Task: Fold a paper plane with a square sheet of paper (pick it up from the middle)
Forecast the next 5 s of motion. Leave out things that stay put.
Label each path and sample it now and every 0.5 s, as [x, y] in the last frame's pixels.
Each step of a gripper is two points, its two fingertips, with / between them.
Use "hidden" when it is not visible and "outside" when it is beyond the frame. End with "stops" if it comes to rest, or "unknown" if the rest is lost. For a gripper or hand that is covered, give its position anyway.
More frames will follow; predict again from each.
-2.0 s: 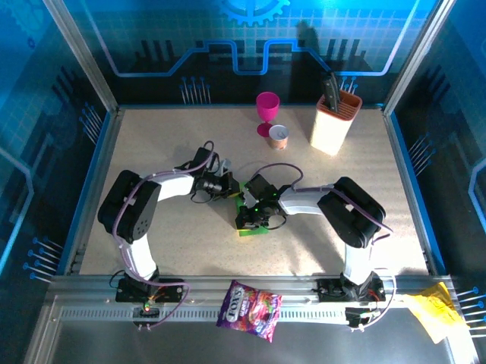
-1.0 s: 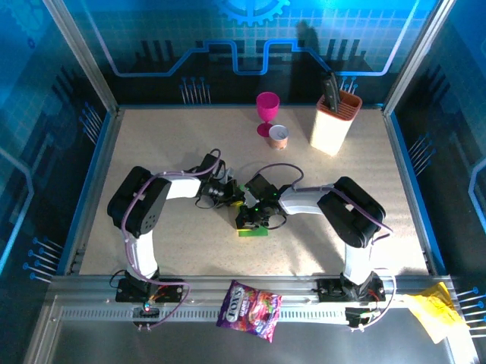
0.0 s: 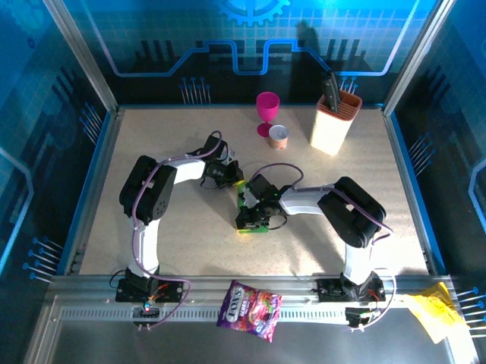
robot's left gripper: [243, 181]/[243, 180] [242, 179]/[243, 179] [241, 184]/[241, 184] [241, 184]/[241, 184] [241, 184]/[241, 184] [242, 185]/[242, 185] [242, 186]/[242, 185] [242, 186]/[243, 185] [243, 185]/[243, 185] [242, 181]/[249, 178] [245, 182]/[254, 179]
robot's right gripper: [238, 230]/[239, 230] [238, 230]/[238, 230] [236, 223]/[236, 223] [240, 196]/[240, 196] [236, 196]/[236, 196] [237, 204]/[237, 204] [238, 214]/[238, 214] [239, 225]/[239, 225] [248, 243]/[248, 243] [265, 215]/[265, 215] [273, 217]/[281, 220]

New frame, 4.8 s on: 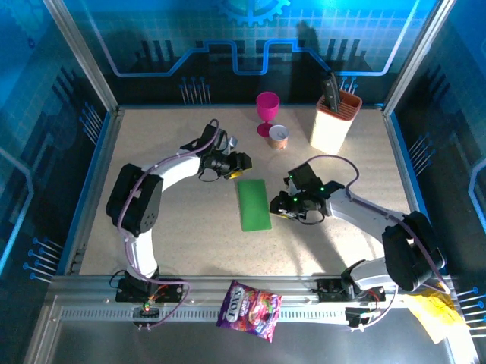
robot's left gripper: [242, 173]/[252, 168] [251, 193]/[257, 191] [248, 198]/[253, 196] stops
robot's right gripper: [271, 212]/[277, 214] [272, 220]/[280, 223] [270, 223]/[278, 226] [265, 223]/[274, 226] [263, 224]/[270, 226] [265, 222]/[273, 226] [265, 223]/[272, 226] [260, 222]/[266, 224] [261, 221]/[272, 224] [257, 225]/[269, 227] [253, 224]/[265, 226]

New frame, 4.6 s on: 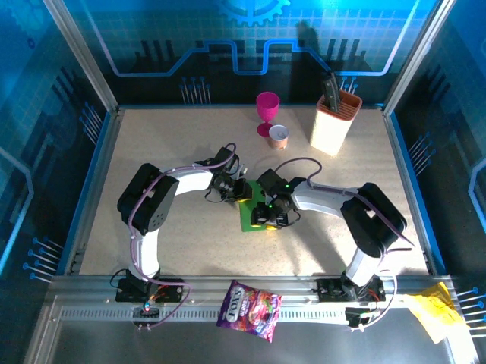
robot's right gripper: [255, 225]/[266, 227] [255, 224]/[267, 226] [260, 227]/[273, 229] [254, 220]/[264, 221] [258, 224]/[271, 226] [253, 221]/[263, 223] [247, 217]/[259, 219] [246, 217]/[260, 220] [244, 212]/[261, 216] [248, 212]/[260, 216] [252, 213]/[263, 217]

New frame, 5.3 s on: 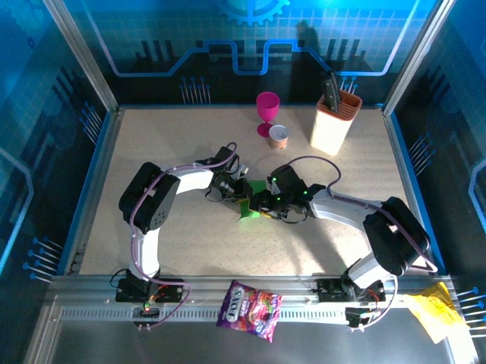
robot's left gripper: [248, 199]/[252, 198] [248, 199]/[252, 198] [248, 199]/[252, 199] [248, 199]/[252, 198] [249, 199]/[252, 198] [246, 194]/[253, 192] [235, 202]/[248, 202] [245, 216]/[258, 224] [246, 214]/[260, 223] [252, 214]/[256, 217] [252, 211]/[264, 221]
robot's right gripper: [251, 208]/[260, 212] [255, 212]/[260, 215] [250, 207]/[263, 214] [249, 201]/[260, 208] [252, 196]/[261, 201] [259, 206]/[262, 207] stops

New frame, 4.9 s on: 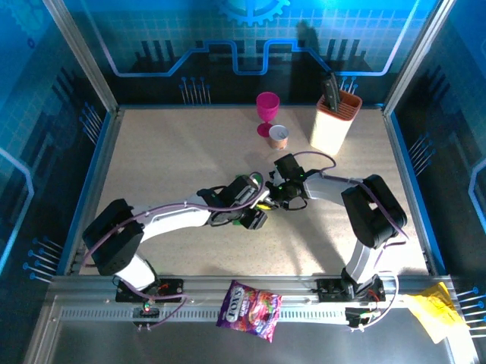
robot's left gripper: [251, 210]/[262, 219] [253, 214]/[265, 224] [256, 213]/[265, 221] [247, 216]/[260, 226] [254, 219]/[257, 220] [256, 220]/[257, 221] [251, 212]/[260, 218] [249, 218]/[263, 230] [254, 219]/[258, 222] [256, 218]/[256, 219] [255, 213]/[256, 213]

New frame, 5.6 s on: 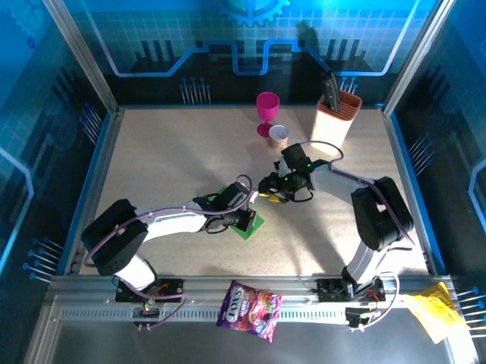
folded green paper: [238, 212] [236, 214] [235, 215] [234, 216] [234, 216] [235, 216] [236, 216] [241, 216] [250, 214] [255, 213] [257, 213]
robot's right gripper: [259, 194]/[268, 199] [259, 211]/[259, 211] [255, 195]/[256, 195] [229, 188]/[229, 189] [228, 202]/[228, 202] [249, 200]/[249, 200] [227, 184]/[227, 184] [223, 206]/[223, 206] [245, 200]/[245, 200] [248, 200]/[248, 200] [249, 199]/[249, 199]

